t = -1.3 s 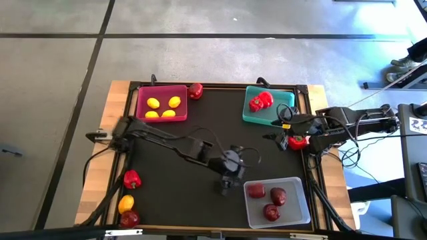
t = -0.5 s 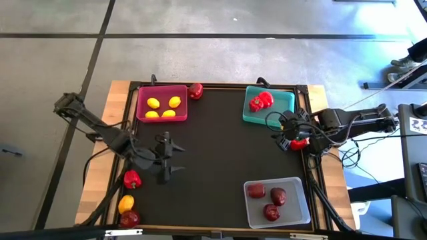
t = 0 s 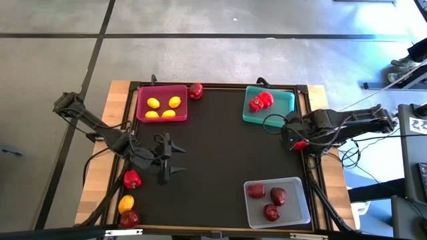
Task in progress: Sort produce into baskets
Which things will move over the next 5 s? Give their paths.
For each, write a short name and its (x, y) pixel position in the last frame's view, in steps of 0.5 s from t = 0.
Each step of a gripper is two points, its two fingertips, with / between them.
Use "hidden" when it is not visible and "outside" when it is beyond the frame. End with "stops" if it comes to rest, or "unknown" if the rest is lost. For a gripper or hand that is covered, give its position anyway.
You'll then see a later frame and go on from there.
red bell pepper: (298, 141) (298, 141) (298, 141) (298, 141) (299, 140) (293, 131) (280, 116) (274, 111) (272, 111) stops
left gripper: (186, 169)/(186, 151) (186, 170)/(186, 152) (187, 170)/(187, 152) (187, 170)/(187, 152) (187, 170)/(187, 152) (187, 170)/(187, 152) (187, 170)/(187, 152) (187, 170)/(187, 152) (187, 170)/(187, 152) (192, 159)/(190, 142) (197, 131)/(189, 119)
right gripper: (287, 146)/(293, 133) (289, 147)/(295, 133) (291, 148)/(297, 134) (294, 149)/(299, 134) (296, 146)/(301, 134) (289, 137)/(295, 125) (277, 123)/(283, 111) (270, 117)/(276, 105) (268, 118)/(275, 105) (266, 114)/(272, 100) (258, 107)/(267, 95)

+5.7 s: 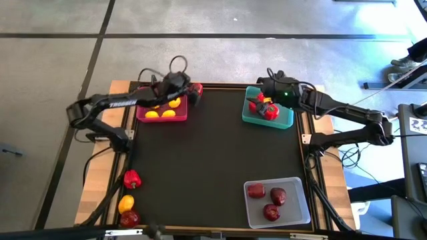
red and yellow fruit: (195, 91) (195, 91) (195, 93) (195, 94) (198, 95) (207, 109) (218, 129) (228, 151) (235, 159) (234, 160) (236, 163)
left gripper: (200, 97)/(189, 88) (202, 95)/(189, 89) (202, 97)/(189, 91) (202, 98)/(190, 92) (202, 101)/(194, 92) (208, 115)/(205, 104) (217, 137)/(221, 124) (227, 158)/(230, 145) (236, 166)/(237, 153) (236, 169)/(237, 149) (213, 167)/(218, 149)
right gripper: (246, 99)/(260, 88) (246, 102)/(258, 91) (245, 105)/(258, 93) (245, 105)/(258, 94) (245, 105)/(258, 94) (243, 120)/(252, 106) (240, 145)/(244, 125) (239, 162)/(243, 142) (234, 169)/(235, 149) (233, 167)/(234, 153) (234, 169)/(236, 156)

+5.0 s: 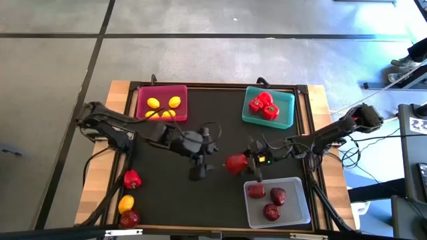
red and yellow fruit: (236, 163) (255, 177) (277, 189) (287, 195) (290, 192) stops
red bell pepper: (132, 179) (132, 179) (132, 179) (132, 179) (132, 179) (132, 179) (131, 180) (132, 180) (138, 180) (144, 180) (171, 182)
left gripper: (213, 167)/(218, 149) (199, 176)/(203, 156) (199, 177)/(202, 157) (198, 177)/(202, 157) (192, 178)/(197, 159) (170, 186)/(177, 167) (145, 187)/(150, 171) (133, 188)/(136, 173) (137, 188)/(141, 174) (142, 187)/(147, 174) (168, 187)/(172, 175)
right gripper: (234, 169)/(236, 156) (256, 183)/(254, 171) (277, 196)/(274, 182) (285, 202)/(284, 188) (286, 201)/(285, 185) (280, 203)/(280, 182) (271, 198)/(272, 174) (265, 195)/(267, 170) (265, 195)/(266, 170) (264, 195)/(266, 169) (256, 195)/(258, 168)

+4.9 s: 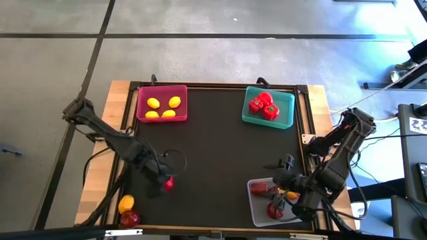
red bell pepper: (165, 182) (193, 180) (209, 181) (213, 181) (216, 180) (228, 170) (248, 151) (267, 122) (275, 108) (277, 106) (279, 106)
left gripper: (163, 188)/(167, 175) (189, 185)/(192, 174) (204, 185)/(206, 175) (208, 184)/(210, 174) (210, 184)/(213, 171) (200, 168)/(199, 154) (192, 158)/(190, 143) stops
right gripper: (261, 194)/(263, 167) (235, 197)/(240, 169) (216, 196)/(218, 170) (214, 193)/(214, 172) (212, 190)/(211, 174) (224, 179)/(224, 163) (245, 159)/(247, 144) (265, 129)/(268, 116) (272, 114)/(276, 102) (271, 111)/(277, 99) (268, 110)/(275, 97)

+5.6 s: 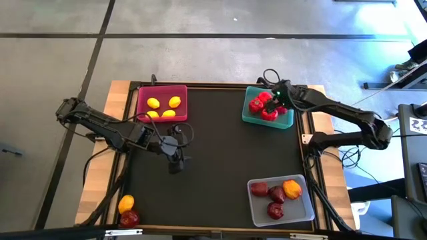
left gripper: (192, 157)/(190, 142) (172, 175)/(174, 160) (147, 194)/(152, 180) (127, 209)/(135, 195) (125, 211)/(132, 198) (127, 210)/(131, 199) (128, 208)/(131, 199) (129, 204)/(135, 191) (119, 211)/(133, 201) (118, 211)/(133, 203) (119, 212)/(134, 205)
right gripper: (265, 109)/(274, 95) (247, 126)/(256, 111) (235, 154)/(242, 135) (226, 172)/(233, 151) stops

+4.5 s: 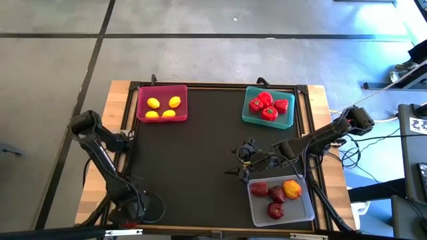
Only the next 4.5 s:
yellow lemon: hidden hidden hidden hidden hidden hidden (168, 138) (167, 127) (167, 115) (165, 107)
dark red apple: (129, 219) hidden hidden hidden (151, 219) stops
left gripper: (118, 211)/(133, 203) (119, 212)/(134, 205) (121, 212)/(135, 205) (123, 211)/(136, 205) (132, 199)/(143, 191) (153, 167)/(160, 157) (165, 144)/(170, 132) (164, 133)/(170, 120) (164, 121)/(170, 108) (166, 122)/(172, 107)

